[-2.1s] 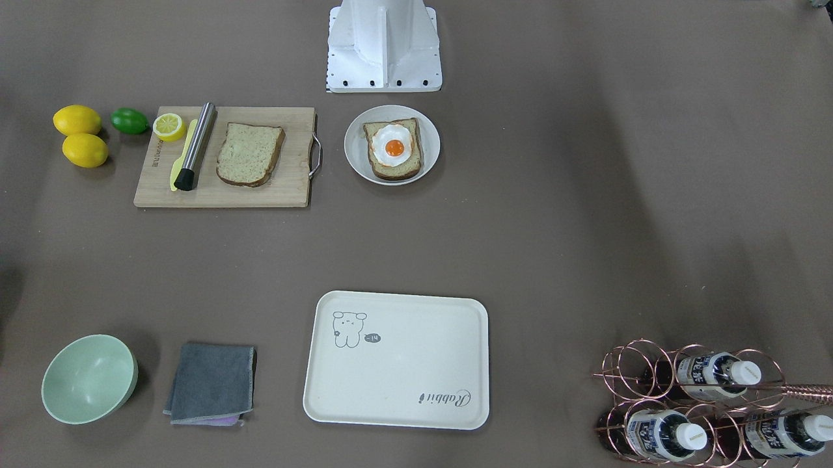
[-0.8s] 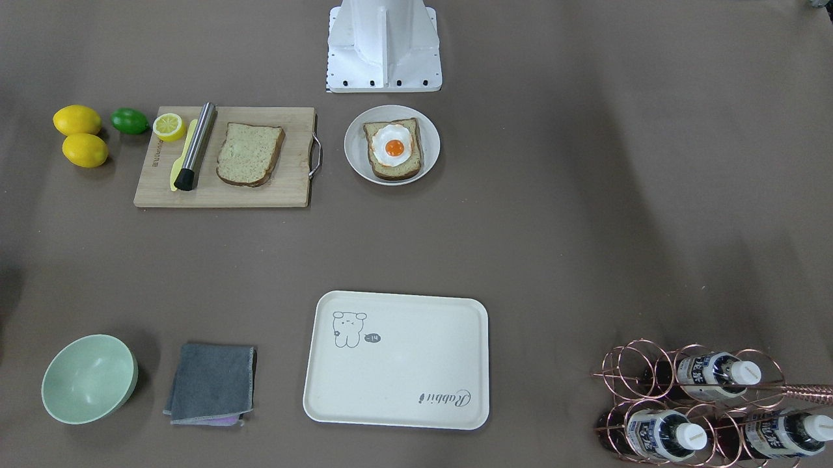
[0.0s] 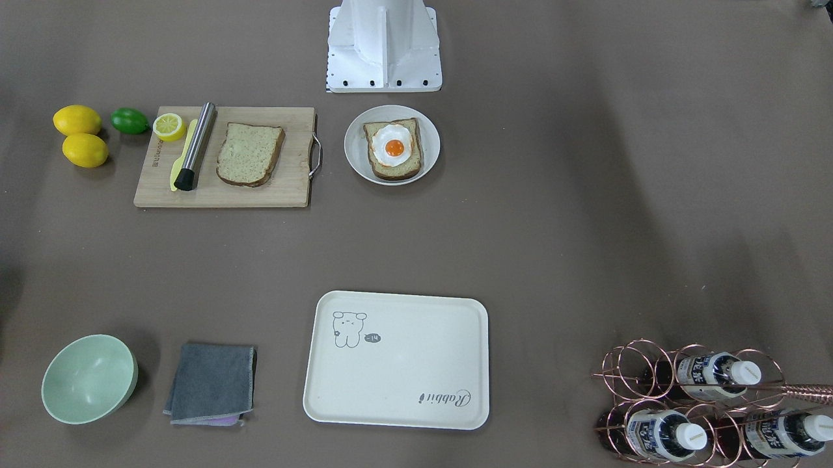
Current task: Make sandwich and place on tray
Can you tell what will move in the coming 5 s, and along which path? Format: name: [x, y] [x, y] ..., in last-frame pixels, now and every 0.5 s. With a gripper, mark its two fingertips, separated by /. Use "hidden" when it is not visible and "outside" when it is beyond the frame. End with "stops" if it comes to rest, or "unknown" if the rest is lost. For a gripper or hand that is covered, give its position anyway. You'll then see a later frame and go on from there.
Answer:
robot's left gripper: outside outside outside outside outside outside/[792, 185] [732, 218]/[688, 198] [665, 220]/[622, 202] [640, 220]/[597, 202] [633, 222]/[589, 204] [631, 222]/[588, 204]
robot's right gripper: outside outside outside outside outside outside outside [128, 209]/[77, 218] [194, 199]/[150, 197] [223, 189]/[183, 185] [233, 180]/[199, 176]

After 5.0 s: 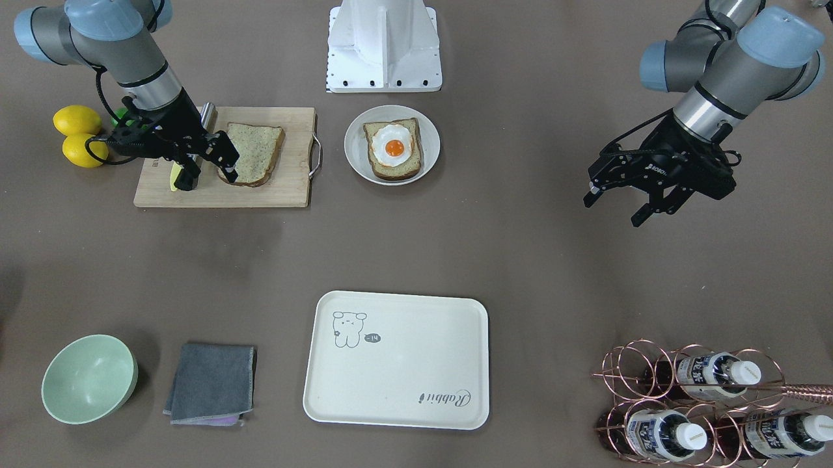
plain bread slice: [250, 155] [250, 155] [250, 155] [252, 155] [254, 155] [255, 155] [265, 155] [293, 150] [339, 139] [385, 128] [401, 124]
robot's right gripper: [233, 181]/[199, 177] [227, 174]/[195, 171] [233, 170]/[205, 168] [234, 170]/[211, 168] [227, 169]/[222, 169] [225, 168]/[225, 168] [231, 162]/[230, 162] [264, 153]/[264, 153] [333, 131]/[333, 131] [384, 118]/[384, 118] [394, 112]/[394, 113]

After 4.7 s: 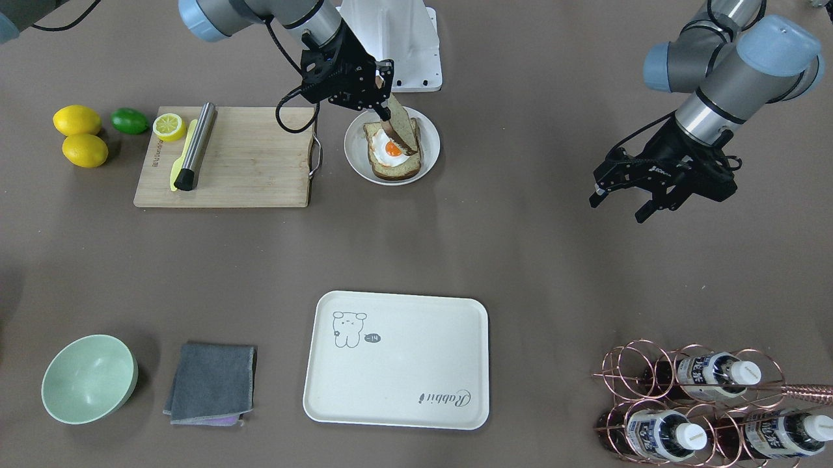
plain bread slice: [400, 125] [401, 124] [403, 122] [400, 127] [397, 133] [395, 137] [392, 138] stops
robot's left gripper: [635, 219]/[593, 204] [635, 218]/[594, 204] [634, 218]/[593, 204] [634, 218]/[593, 204] [632, 218]/[590, 204] [630, 218]/[589, 204] [630, 218]/[588, 204] [629, 217]/[588, 203] [624, 214]/[584, 202] [575, 206]/[536, 196] [517, 186]/[480, 175]
robot's right gripper: [389, 117]/[389, 117] [395, 111]/[395, 111] [395, 115]/[395, 115] [389, 130]/[389, 130] [378, 145]/[377, 145] [371, 157]/[371, 157] [380, 156]/[362, 161] [366, 167]/[322, 178] [250, 224]/[197, 231] [57, 234]/outside outside

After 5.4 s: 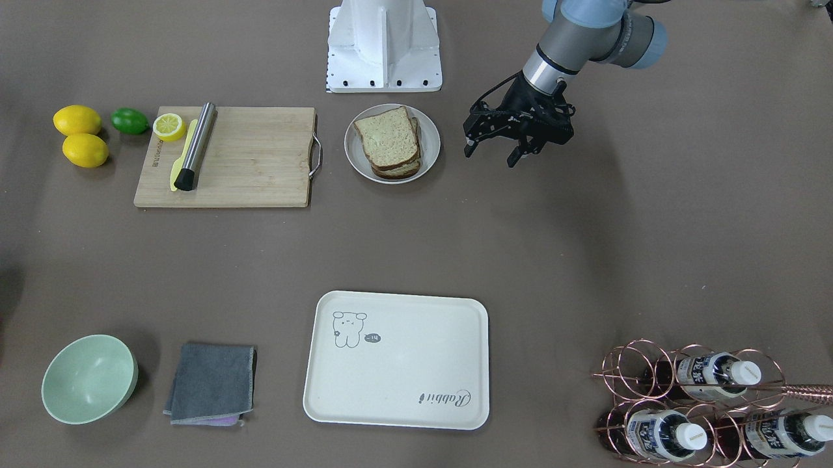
plain bread slice: [387, 138] [387, 138] [387, 138] [387, 138] [387, 138] [387, 138] [387, 138] [386, 139] [384, 142] [383, 146] [386, 199]
round white plate: [392, 144] [392, 144] [392, 144] [392, 144] [392, 144] [392, 144] [392, 144] [391, 146] [389, 149] [388, 152] [392, 204]
bread slice with fried egg: [393, 148] [393, 148] [393, 148] [393, 148] [393, 148] [393, 148] [393, 148] [392, 149] [391, 153] [389, 156] [393, 208]
robot's left gripper: [508, 165]/[469, 154] [493, 152]/[455, 143] [468, 133]/[433, 124] [451, 134]/[424, 127] [445, 142]/[426, 137] [448, 145]/[430, 140] [446, 146]/[432, 142] [438, 144]/[436, 143] [439, 145]/[438, 145] [438, 152]/[437, 152] [443, 181]/[442, 181]

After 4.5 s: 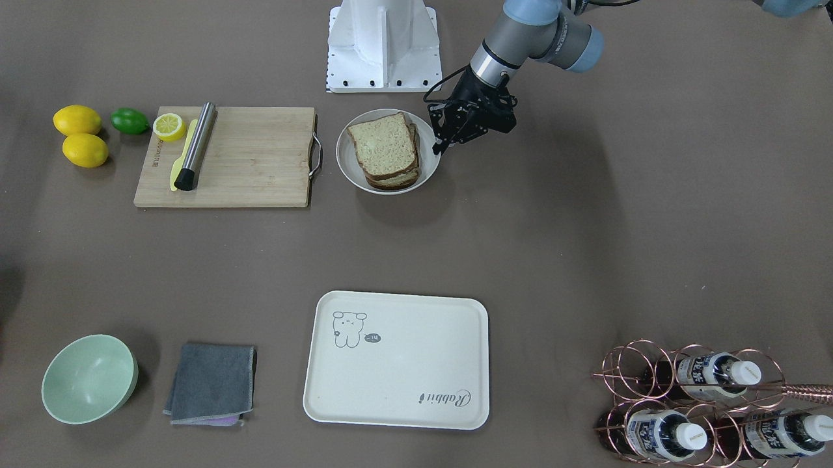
plain bread slice: [383, 146] [386, 200] [390, 254] [390, 299] [388, 338] [389, 368] stops
round white plate: [388, 152] [392, 205] [397, 257] [398, 301] [397, 339] [398, 370] stops
bread slice with fried egg: [389, 156] [393, 208] [397, 261] [397, 304] [396, 341] [397, 370] stops
robot's left gripper: [438, 152]/[437, 152] [443, 182]/[442, 182] [457, 250]/[456, 250] [460, 310]/[459, 310] [459, 347]/[458, 348] [457, 355]/[456, 356] [469, 354]/[442, 356] [505, 320]/[461, 318] [547, 231]/[504, 226] [674, 183]/[629, 173] outside/[786, 162]

